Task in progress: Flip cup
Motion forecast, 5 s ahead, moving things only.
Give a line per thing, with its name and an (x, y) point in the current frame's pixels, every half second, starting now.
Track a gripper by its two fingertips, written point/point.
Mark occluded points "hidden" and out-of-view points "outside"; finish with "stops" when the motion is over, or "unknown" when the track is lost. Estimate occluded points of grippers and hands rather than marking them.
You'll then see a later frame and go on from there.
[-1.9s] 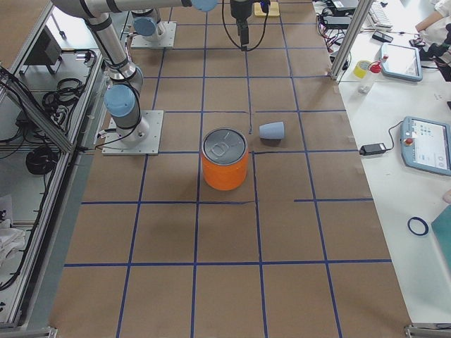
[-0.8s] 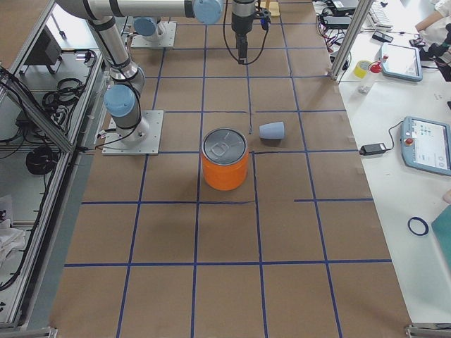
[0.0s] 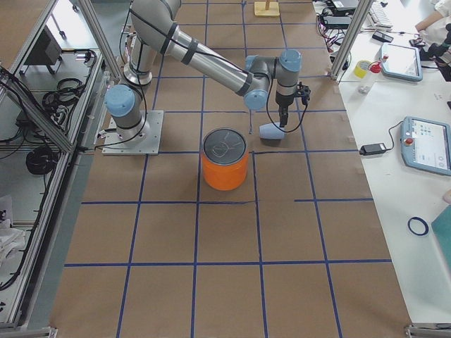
light blue cup: (272, 131) (272, 131) (272, 131) (273, 128) (274, 121) (269, 94) (261, 72) (253, 64) stops
left gripper: (283, 128)/(282, 123) (283, 132)/(282, 127) (283, 137)/(282, 131) (283, 135)/(282, 129) (285, 127)/(283, 122) (279, 94)/(276, 90) (268, 67)/(265, 64) (259, 59)/(255, 56) stops

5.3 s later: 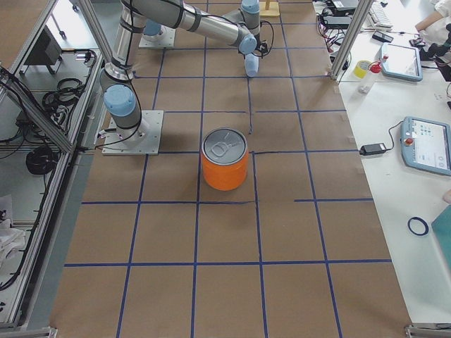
light blue cup: (251, 66) (251, 66) (251, 66) (251, 66) (251, 66) (250, 66) (250, 66) (254, 59) (260, 50) (267, 33) (270, 26)
left gripper: (259, 56)/(254, 52) (256, 55)/(252, 52) (253, 55)/(251, 51) (250, 54)/(250, 51) (247, 55)/(247, 52) (245, 56)/(245, 53) stops
right gripper: outside outside outside (240, 41)/(244, 40) (243, 47)/(247, 46) (247, 54)/(250, 52) (251, 61)/(253, 59) (257, 55)/(259, 53) (262, 46)/(265, 45) (270, 31)/(272, 29) (273, 25)/(275, 23)

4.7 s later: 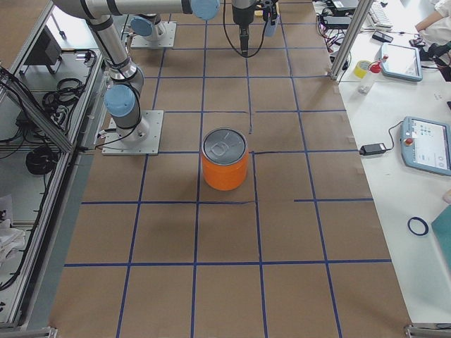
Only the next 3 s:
right gripper: (273, 24)/(275, 23) (273, 25)/(275, 24) (271, 25)/(274, 24) (265, 21)/(268, 20) stops

